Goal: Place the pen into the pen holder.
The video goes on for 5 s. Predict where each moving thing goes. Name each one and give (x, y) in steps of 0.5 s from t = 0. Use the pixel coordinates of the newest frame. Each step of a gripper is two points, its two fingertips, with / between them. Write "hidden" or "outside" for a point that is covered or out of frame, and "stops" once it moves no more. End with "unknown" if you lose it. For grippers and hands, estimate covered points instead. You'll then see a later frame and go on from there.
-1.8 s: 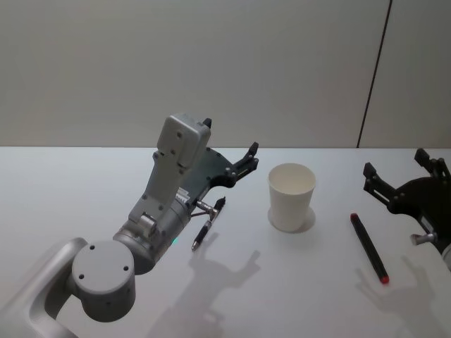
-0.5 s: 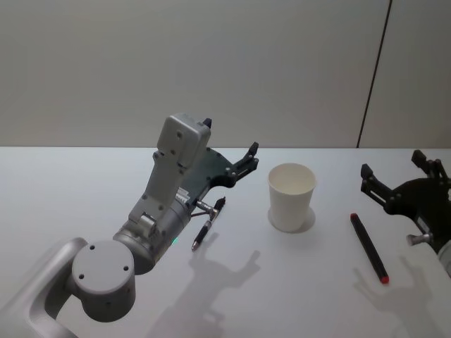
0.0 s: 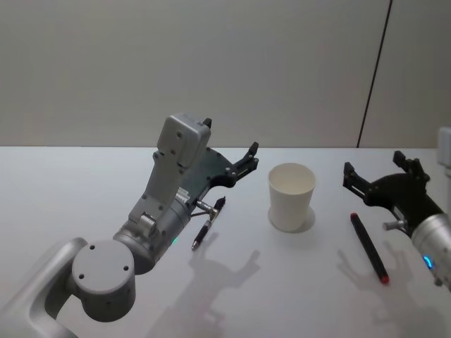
black marker with red ends: (369, 249) (369, 249) (369, 249) (369, 249) (369, 249) (370, 249) (370, 249) (369, 244) (365, 234) (357, 205) (344, 170)
right gripper: (347, 164)/(397, 153) (338, 173)/(385, 164) (332, 184)/(377, 176) (340, 202)/(384, 195) (344, 216)/(387, 210) (345, 224)/(383, 218) (349, 227)/(374, 223) (351, 224)/(367, 221) (350, 212)/(362, 210) (343, 182)/(354, 179) (331, 147)/(342, 144)

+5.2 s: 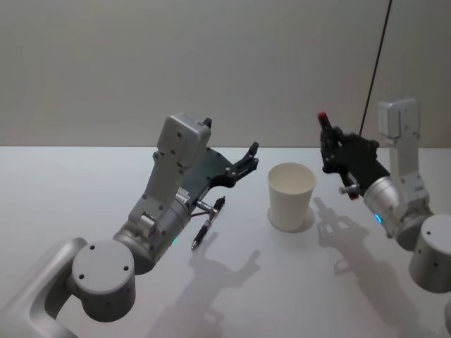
black marker with red ends: (338, 156) (318, 125) (305, 130) (292, 135) (283, 144) (287, 168) (288, 185) (286, 191) stops
right gripper: (325, 133)/(337, 129) (304, 104)/(315, 99) (291, 110)/(302, 104) (279, 116)/(289, 110) (268, 121)/(279, 115) (262, 127)/(280, 117) (258, 128)/(285, 116) (259, 126)/(294, 110) (276, 112)/(317, 97) (308, 104)/(353, 93) (338, 116)/(385, 110)

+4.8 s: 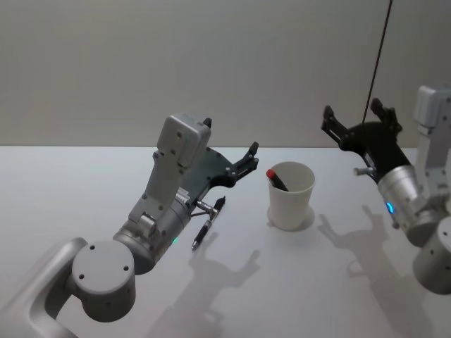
left gripper: (208, 120)/(255, 144) (208, 120)/(255, 144) (208, 121)/(255, 145) (208, 130)/(254, 152) (206, 152)/(251, 170) (203, 182)/(244, 194) (196, 203)/(235, 212) (189, 211)/(227, 220) (187, 214)/(223, 225) (190, 219)/(217, 228) (195, 223)/(210, 229)
right gripper: (328, 108)/(375, 100) (352, 129)/(400, 124) (370, 144)/(419, 142) (375, 148)/(424, 147) stops

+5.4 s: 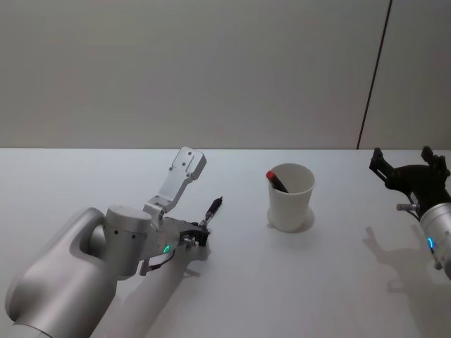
black and silver ballpoint pen: (204, 223) (199, 207) (195, 178) (207, 150) (229, 124) (251, 98) (292, 91) (325, 92) (347, 93) (351, 94) (352, 95)
left gripper: (197, 225)/(205, 228) (192, 210)/(199, 214) (187, 183)/(194, 186) (197, 156)/(205, 160) (216, 131)/(224, 137) (235, 107)/(244, 113) (274, 98)/(283, 107) (305, 99)/(313, 110) (324, 101)/(331, 113) (328, 102)/(335, 114) (329, 103)/(336, 114)
right gripper: (377, 149)/(426, 148) (377, 149)/(426, 148) (377, 149)/(426, 148) (377, 149)/(426, 148) (377, 149)/(426, 148) (377, 149)/(426, 148) (377, 149)/(426, 148) (377, 149)/(426, 148) (375, 148)/(424, 146) (365, 142)/(413, 134) (361, 135)/(408, 122)

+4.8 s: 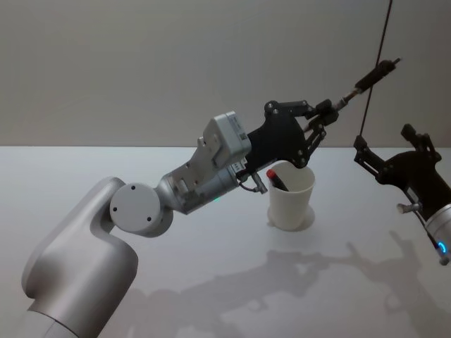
black and silver ballpoint pen: (352, 95) (352, 95) (352, 95) (352, 95) (352, 95) (352, 95) (352, 95) (352, 95) (353, 94) (356, 91) (365, 88)
left gripper: (329, 103)/(336, 114) (329, 103)/(336, 114) (329, 103)/(336, 114) (329, 103)/(336, 114) (329, 103)/(336, 114) (329, 103)/(336, 114) (329, 103)/(336, 114) (329, 103)/(336, 114) (329, 101)/(338, 115) (324, 90)/(347, 126) (322, 85)/(350, 130)
right gripper: (359, 139)/(407, 127) (364, 131)/(409, 117) (370, 124)/(411, 106) (377, 109)/(411, 92) (375, 92)/(406, 80) (362, 83)/(395, 73) (355, 74)/(383, 67) (362, 72)/(375, 68) (364, 69)/(374, 67) (366, 67)/(376, 64) (373, 65)/(384, 62)

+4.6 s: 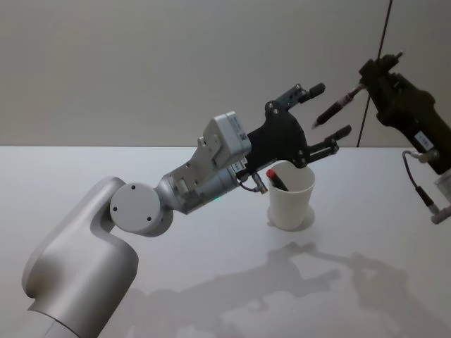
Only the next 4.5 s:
black and silver ballpoint pen: (357, 90) (368, 87) (379, 85) (382, 88) (373, 101) (358, 114) (343, 128) (328, 141) (314, 158) (301, 176)
right gripper: (366, 66)/(376, 63) (376, 64)/(386, 61) (385, 62)/(396, 60) (387, 67)/(398, 64) (378, 80)/(388, 77) (362, 94)/(372, 90) (345, 108)/(355, 104) (328, 122)/(337, 117) (318, 128)/(337, 120) (308, 132)/(342, 120)

